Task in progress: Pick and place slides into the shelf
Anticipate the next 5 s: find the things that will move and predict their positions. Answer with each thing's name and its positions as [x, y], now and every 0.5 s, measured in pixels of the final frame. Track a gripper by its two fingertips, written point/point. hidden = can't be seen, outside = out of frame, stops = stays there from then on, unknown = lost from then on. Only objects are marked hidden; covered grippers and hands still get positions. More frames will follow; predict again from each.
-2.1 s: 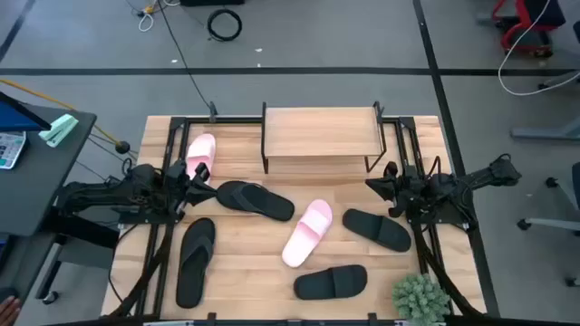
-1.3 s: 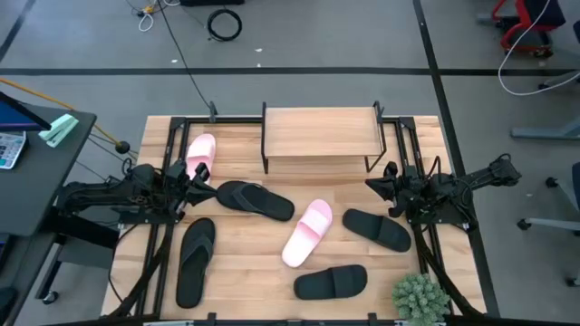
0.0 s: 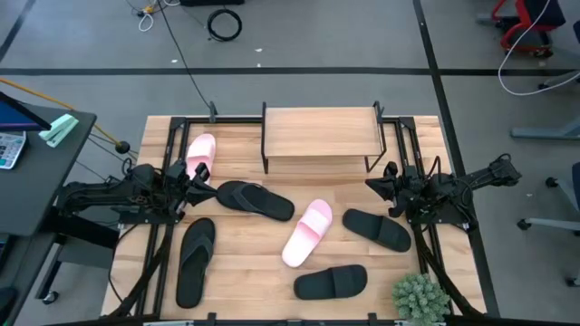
robot's left gripper: [217, 193]/[216, 194] [217, 193]/[216, 194] [217, 193]/[216, 194] [217, 193]/[216, 194] [217, 193]/[216, 194] [217, 188]/[216, 190] [225, 169]/[225, 177] [213, 165]/[215, 173] [202, 152]/[207, 163] [202, 141]/[206, 150] [198, 142]/[201, 147]
robot's right gripper: [366, 182]/[366, 181] [366, 182]/[366, 181] [366, 182]/[366, 181] [366, 182]/[366, 181] [366, 182]/[366, 181] [369, 178]/[369, 177] [366, 189]/[366, 184] [351, 184]/[353, 173] [350, 162]/[354, 151] stops

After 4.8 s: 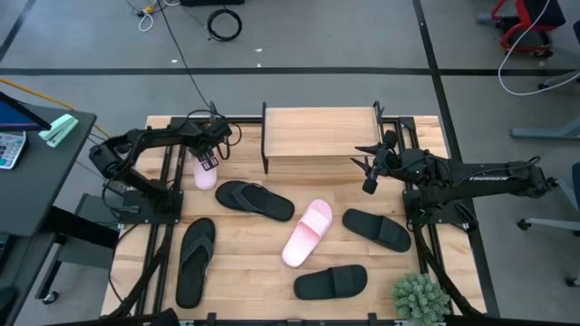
pink slide sandal: [204, 159] [201, 160] [237, 137] [268, 125] [280, 120] [278, 120] [277, 122] stops
robot's left gripper: [198, 142]/[203, 151] [195, 150]/[195, 151] [230, 119]/[230, 119] [271, 101]/[272, 102] [274, 104]/[275, 104] [272, 102]/[272, 103] [268, 104]/[269, 105] [267, 102]/[270, 108] [269, 108]/[272, 118] [266, 118]/[268, 127] [261, 135]/[262, 143]
robot's right gripper: [350, 158]/[354, 148] [350, 158]/[354, 148] [350, 158]/[354, 147] [350, 158]/[354, 147] [350, 158]/[354, 147] [350, 158]/[354, 147] [350, 158]/[354, 147] [350, 158]/[354, 147] [350, 158]/[354, 147] [350, 158]/[354, 147] [344, 174]/[346, 163]

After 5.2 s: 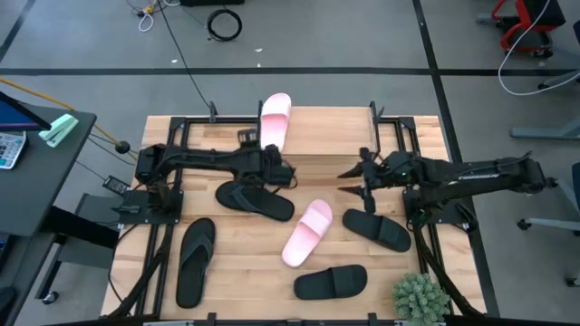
pink slide sandal: [307, 233] [307, 233] [307, 233] [306, 233] [308, 228] [312, 224] [316, 222] [313, 190] [309, 152] [304, 126] [302, 124]
robot's left gripper: [251, 145]/[252, 152] [243, 148]/[247, 157] [253, 144]/[258, 152] [255, 142]/[259, 149] [255, 142]/[259, 149] [255, 142]/[259, 149] [249, 139]/[253, 146] [225, 124]/[230, 130] [219, 121]/[224, 127] stops
robot's right gripper: [337, 189]/[336, 178] [315, 214]/[313, 203] [313, 233]/[313, 223] [302, 240]/[304, 229] [308, 229]/[310, 219] [313, 218]/[315, 209] [316, 206]/[317, 206] [302, 204]/[302, 203] [309, 123]/[309, 123] [307, 113]/[307, 113] [304, 110]/[305, 108]

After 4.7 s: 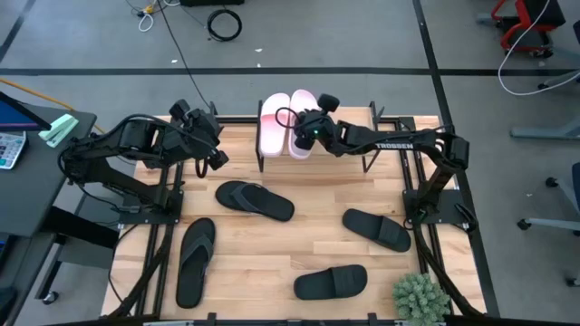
black flip-flop: [195, 262] [195, 262] [195, 262] [195, 262] [195, 262] [195, 262] [195, 262] [195, 259] [200, 254] [211, 250] [221, 245]
robot's left gripper: [219, 121]/[223, 127] [219, 121]/[223, 127] [219, 121]/[223, 127] [215, 145]/[218, 150] [206, 200]/[208, 205] [202, 224]/[203, 229] [201, 242]/[202, 251] [195, 233]/[197, 245] [198, 225]/[200, 236] [199, 223]/[200, 224] [224, 215]/[224, 216]
robot's right gripper: [305, 110]/[305, 110] [303, 112]/[306, 107] [299, 118]/[303, 112] [299, 143]/[302, 135] [304, 210]/[304, 202] [301, 219]/[301, 212] [299, 206]/[299, 199] [299, 206]/[299, 199] [299, 206]/[299, 199] [299, 206]/[299, 199] [309, 207]/[310, 200]

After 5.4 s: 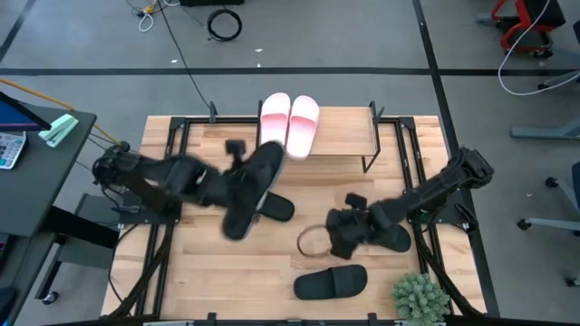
black flip-flop: [254, 190] [300, 140] [328, 119] [331, 124] [332, 124] [335, 126] stops
robot's left gripper: [264, 165]/[265, 166] [310, 116]/[310, 116] [335, 97]/[336, 97] [335, 100]/[336, 102] [328, 93]/[334, 104] [323, 90]/[331, 102] [327, 86]/[333, 101] [279, 111]/[282, 126] [249, 166]/[252, 178] [210, 190]/[214, 200] [191, 193]/[195, 201]
robot's right gripper: [334, 230]/[336, 223] [350, 239]/[354, 233] [350, 235]/[354, 229] [350, 235]/[354, 229] [350, 236]/[354, 230] [349, 237]/[353, 231] [348, 238]/[352, 232] [336, 248]/[338, 241] [307, 233]/[307, 226] [288, 213]/[287, 207] [263, 192]/[262, 185]

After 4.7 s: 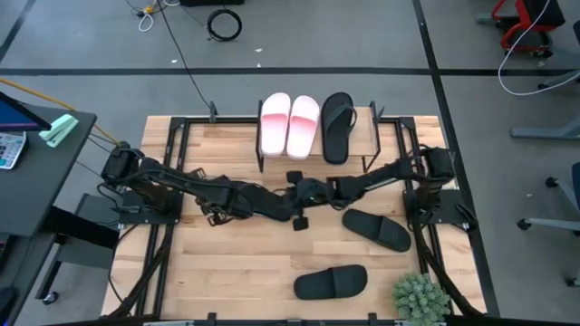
black flip-flop: [255, 200] [255, 200] [254, 200] [254, 200] [253, 203] [255, 212] [260, 214] [263, 214] stops
robot's left gripper: [199, 191]/[203, 200] [193, 196]/[197, 204] [205, 205]/[209, 211] stops
robot's right gripper: [276, 206]/[275, 199] [260, 190]/[260, 183] [261, 187]/[261, 180] [262, 194]/[262, 188] [261, 193]/[261, 192] [262, 202]/[262, 201] [266, 203]/[266, 203] [271, 206]/[271, 205] [269, 205]/[270, 196] stops

